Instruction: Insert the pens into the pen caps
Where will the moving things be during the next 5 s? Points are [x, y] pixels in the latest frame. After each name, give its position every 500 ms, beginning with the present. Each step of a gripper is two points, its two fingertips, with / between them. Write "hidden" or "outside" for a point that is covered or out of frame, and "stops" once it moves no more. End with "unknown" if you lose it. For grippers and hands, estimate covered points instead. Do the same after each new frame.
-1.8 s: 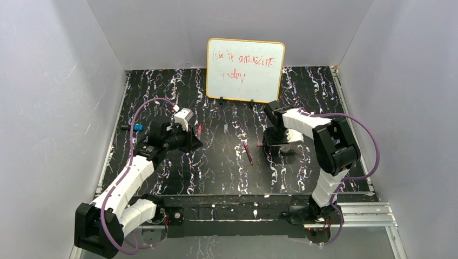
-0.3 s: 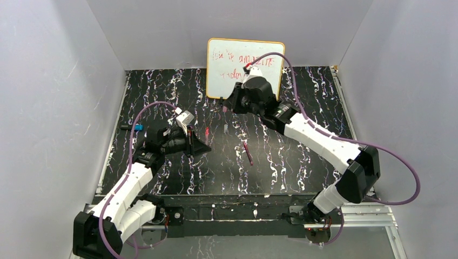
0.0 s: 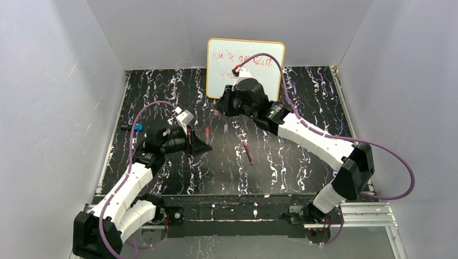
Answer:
translucent pink pen cap: [216, 112] [209, 120] [208, 123] [209, 122] [209, 124] [208, 126] [207, 127] [207, 127] [207, 127] [207, 128] [208, 131]
robot's right gripper: [216, 106]/[217, 106] [207, 114]/[209, 113] [207, 117]/[208, 116] [209, 115]/[210, 114] [208, 117]/[209, 116] [207, 121]/[209, 120] [206, 120]/[208, 120] [206, 119]/[208, 118] [206, 119]/[208, 119] [206, 123]/[208, 123] [207, 126]/[208, 126]

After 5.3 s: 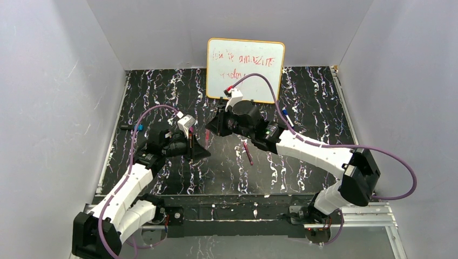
salmon pink pen: [207, 144] [206, 143] [203, 127] [200, 111] [196, 90] [199, 97] [205, 115] [205, 117] [205, 120] [205, 118] [204, 116]
translucent pink pen cap: [208, 132] [207, 134] [203, 118] [200, 101] [194, 80] [198, 87] [205, 104] [205, 107] [205, 110] [205, 108] [204, 107]
robot's left gripper: [209, 152]/[210, 153] [209, 151]/[210, 152] [207, 146]/[208, 146] [208, 137]/[209, 138] [205, 132]/[206, 133] [201, 95]/[202, 96] [207, 118]/[208, 119] [209, 125]/[210, 126] [209, 126]/[210, 127] [208, 128]/[209, 129] [207, 124]/[208, 125]
robot's right gripper: [207, 126]/[208, 126] [206, 129]/[207, 129] [205, 126]/[206, 125] [207, 120]/[208, 119] [205, 118]/[206, 118] [213, 168]/[213, 168] [217, 118]/[229, 109] [197, 114]/[206, 105] [200, 108]/[204, 103] stops

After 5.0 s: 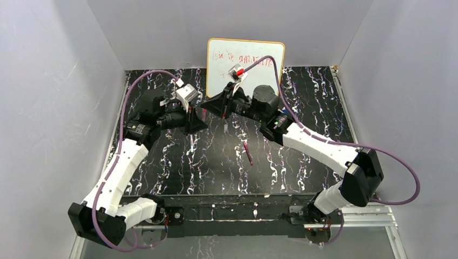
salmon pink pen: [204, 116] [203, 117] [201, 125] [199, 127] [196, 130] [200, 137] [206, 139] [215, 140] [219, 141] stops
translucent pink pen cap: [204, 107] [203, 107] [201, 115] [200, 117] [196, 122] hidden [208, 131] [217, 132] hidden [222, 132] [222, 132]
robot's left gripper: [206, 123]/[207, 124] [205, 123]/[207, 124] [203, 132]/[204, 133] [202, 142]/[203, 142] [197, 138]/[199, 138] [199, 145]/[201, 145] [199, 139]/[203, 139] [227, 137]/[232, 138] [214, 139]/[218, 139] [206, 135]/[210, 134] [204, 134]/[207, 134]
robot's right gripper: [201, 105]/[202, 105] [201, 106]/[202, 106] [196, 115]/[198, 113] [237, 103]/[251, 98] [258, 123]/[273, 120] [270, 127]/[285, 125] [264, 135]/[282, 133] [257, 150]/[268, 147] [244, 144]/[251, 141] [244, 148]/[248, 146] [246, 150]/[248, 150]

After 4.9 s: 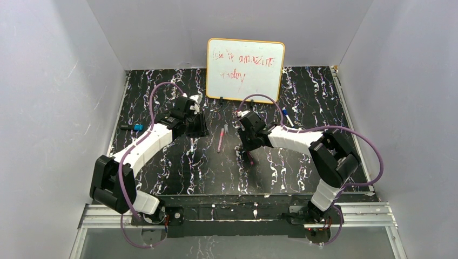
dark red pen: [248, 153] [248, 153] [235, 129] [227, 119] [225, 117] [222, 116] [218, 119] [213, 122] [207, 125] [199, 126] [195, 129]
robot's left gripper: [204, 134]/[208, 134] [204, 134]/[207, 133] [213, 132]/[216, 132] [219, 122]/[220, 123] [220, 125]/[221, 125] [221, 127]/[223, 128] [221, 127]/[223, 128] [222, 129]/[222, 129] [201, 132]/[202, 132] [199, 136]/[200, 136] [198, 140]/[199, 140]
robot's right gripper: [244, 148]/[248, 147] [246, 150]/[248, 150] [232, 124]/[234, 124] [226, 116]/[227, 116] [223, 114]/[224, 114] [220, 115]/[221, 115] [214, 120]/[215, 120] [212, 116]/[222, 116] [234, 107]/[243, 108] [224, 117]/[230, 117] [226, 128]/[231, 128]

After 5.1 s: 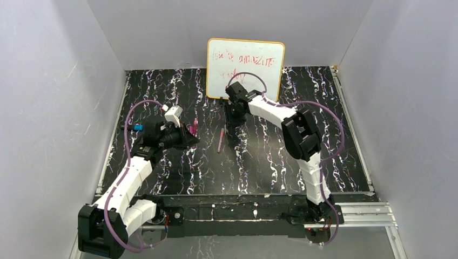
dark red pen: [195, 130] [195, 132] [196, 132] [196, 132] [197, 132] [198, 134] [203, 133] stops
clear pen cap: [225, 128] [225, 128] [226, 128] [225, 128] [225, 127] [224, 123] [215, 106] [207, 104] [205, 107] stops
robot's left gripper: [198, 140]/[199, 140] [198, 141]/[199, 141] [198, 143]/[199, 143] [198, 143]/[199, 143] [198, 143]/[199, 143] [200, 143]/[201, 143] [208, 140]/[209, 140] [211, 137]/[211, 137] stops
robot's right gripper: [227, 128]/[232, 127] [224, 125]/[228, 125] [226, 125]/[229, 125] [223, 125]/[226, 124] [225, 124]/[225, 124] [222, 114]/[222, 114] [214, 97]/[214, 97] [207, 97]/[207, 97] [203, 101]/[203, 101] stops

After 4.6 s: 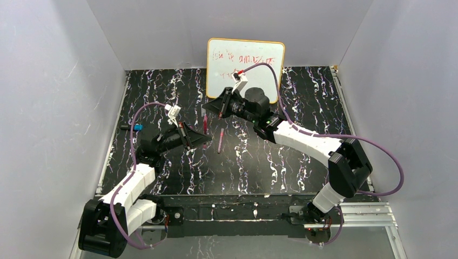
dark red pen: [205, 131] [205, 131] [205, 131] [205, 131] [205, 131] [205, 131] [205, 131] [205, 131] [207, 131] [205, 116] [203, 115]
clear pen cap: [203, 112] [205, 110] [205, 110] [207, 111] [207, 111] [206, 111] [205, 111] [205, 112] [208, 115] [207, 100] [204, 99]
robot's left gripper: [211, 137]/[211, 137] [211, 137]/[211, 137] [211, 137]/[211, 137] [211, 137]/[211, 137] [211, 137]/[211, 137] [211, 137]/[211, 137] [211, 137]/[211, 138] [211, 137]/[212, 138] [211, 138]/[212, 138] [212, 134]/[213, 135] [209, 125]/[209, 126]
robot's right gripper: [204, 105]/[204, 105] [205, 104]/[205, 104] [206, 102]/[206, 102] [207, 103]/[207, 103] [207, 105]/[207, 105] [207, 103]/[207, 103] [207, 103]/[207, 103] [206, 103]/[206, 103] [206, 107]/[206, 107] [212, 107]/[212, 107] [206, 122]/[206, 122]

